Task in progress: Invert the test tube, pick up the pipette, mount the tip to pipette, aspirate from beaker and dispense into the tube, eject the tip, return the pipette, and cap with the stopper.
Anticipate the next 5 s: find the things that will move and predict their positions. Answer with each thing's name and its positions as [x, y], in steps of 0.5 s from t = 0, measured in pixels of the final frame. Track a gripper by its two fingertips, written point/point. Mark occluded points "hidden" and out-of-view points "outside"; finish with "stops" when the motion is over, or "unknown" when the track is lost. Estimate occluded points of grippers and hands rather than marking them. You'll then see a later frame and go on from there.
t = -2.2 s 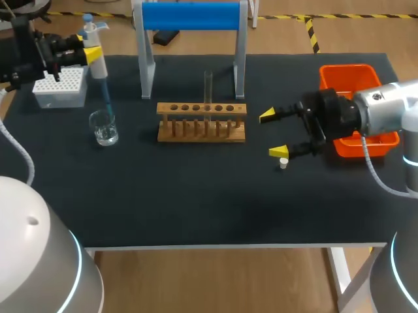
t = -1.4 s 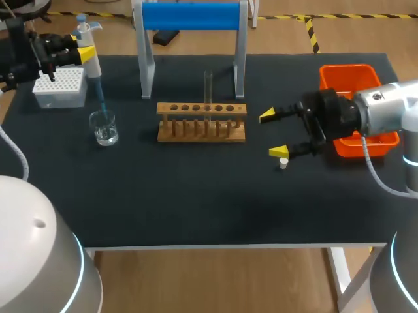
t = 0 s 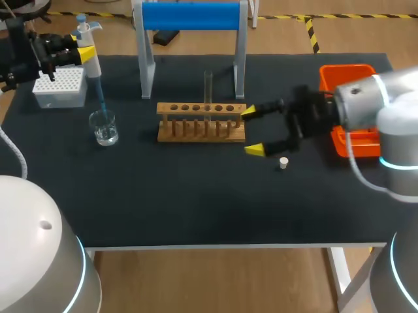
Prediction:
white pipette with blue tip: [91, 57] [91, 57] [91, 57] [91, 57] [91, 57] [91, 57] [91, 57] [91, 61] [92, 66] [93, 71] [94, 78]
robot's left gripper: [91, 41]/[94, 47] [91, 40]/[94, 47] [91, 40]/[94, 47] [90, 40]/[94, 47] [90, 40]/[94, 47] [90, 40]/[94, 47] [90, 40]/[94, 47] [90, 43]/[93, 49] [91, 50]/[95, 56] [94, 53]/[97, 60] [94, 62]/[98, 68]
robot's right gripper: [245, 150]/[240, 121] [204, 155]/[208, 127] [177, 161]/[185, 133] [160, 162]/[171, 136] [151, 162]/[163, 136] stops

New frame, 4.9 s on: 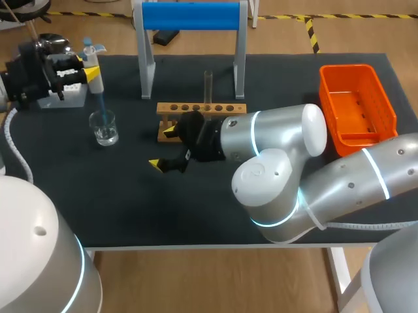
white pipette with blue tip: [94, 77] [93, 82] [93, 85] [90, 84] [94, 86] stops
robot's left gripper: [95, 61]/[98, 67] [94, 65]/[98, 71] [94, 68]/[97, 75] [90, 68]/[94, 74] [95, 69]/[99, 76] stops
robot's right gripper: [150, 162]/[162, 137] [150, 162]/[162, 137] [150, 162]/[162, 137] [150, 162]/[162, 137] [150, 162]/[162, 137] [150, 162]/[162, 137] [150, 162]/[162, 137] [149, 164]/[161, 136] [155, 126]/[168, 96] [172, 77]/[183, 49] [152, 49]/[155, 24]

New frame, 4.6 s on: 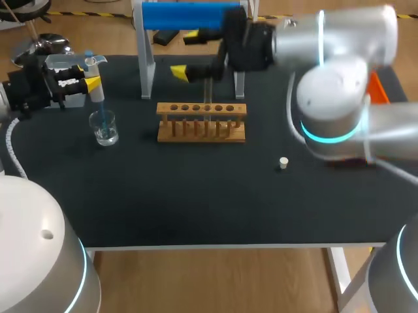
robot's right gripper: [170, 69]/[179, 42] [146, 48]/[148, 23] [144, 46]/[142, 23] [143, 39]/[142, 29] [130, 32]/[130, 32] [107, 33]/[107, 33] [96, 39]/[96, 39] [88, 43]/[88, 43] [83, 45]/[83, 45] [84, 51]/[84, 51] [83, 51]/[83, 50]

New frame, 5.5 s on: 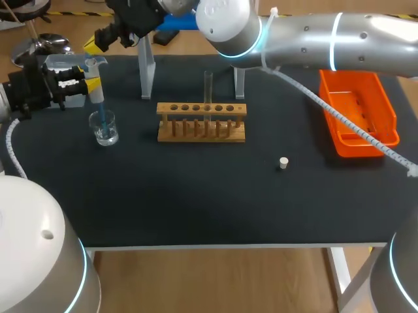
robot's right gripper: [84, 52]/[84, 52] [86, 55]/[86, 55] [87, 59]/[87, 59] [85, 54]/[85, 54] [84, 50]/[84, 50] [82, 51]/[82, 51] [82, 52]/[82, 52] [83, 55]/[83, 55] [84, 57]/[84, 57] [85, 60]/[85, 60] [86, 63]/[86, 63]

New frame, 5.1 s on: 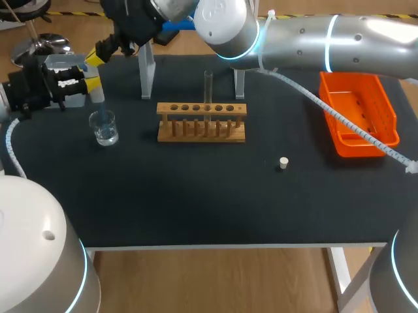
robot's right gripper: [86, 64]/[86, 64] [84, 39]/[84, 39] [121, 30]/[117, 13] [194, 50]/[186, 19] [239, 75]/[232, 46] [232, 92]/[224, 65] [228, 95]/[220, 71] [224, 99]/[216, 76] [215, 106]/[207, 83] [211, 105]/[205, 83] [218, 99]/[213, 75]

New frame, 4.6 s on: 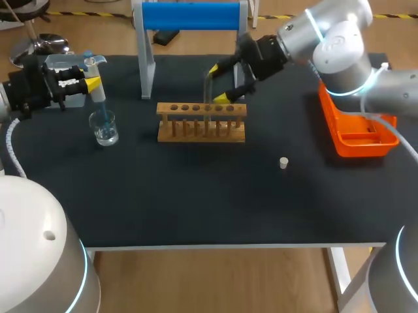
white pipette with blue tip: [96, 87] [96, 87] [96, 87] [96, 87] [96, 87] [96, 87] [96, 87] [96, 79] [95, 65] [101, 48] [139, 28]
robot's left gripper: [96, 71]/[99, 77] [96, 71]/[99, 77] [96, 71]/[99, 77] [96, 71]/[99, 77] [96, 71]/[99, 77] [96, 71]/[99, 77] [96, 71]/[99, 77] [96, 67]/[99, 74] [94, 54]/[98, 61] [102, 30]/[105, 38] [145, 6]/[147, 14]
robot's right gripper: [213, 102]/[207, 80] [218, 99]/[212, 76] [208, 103]/[202, 79] [203, 105]/[196, 82] stops

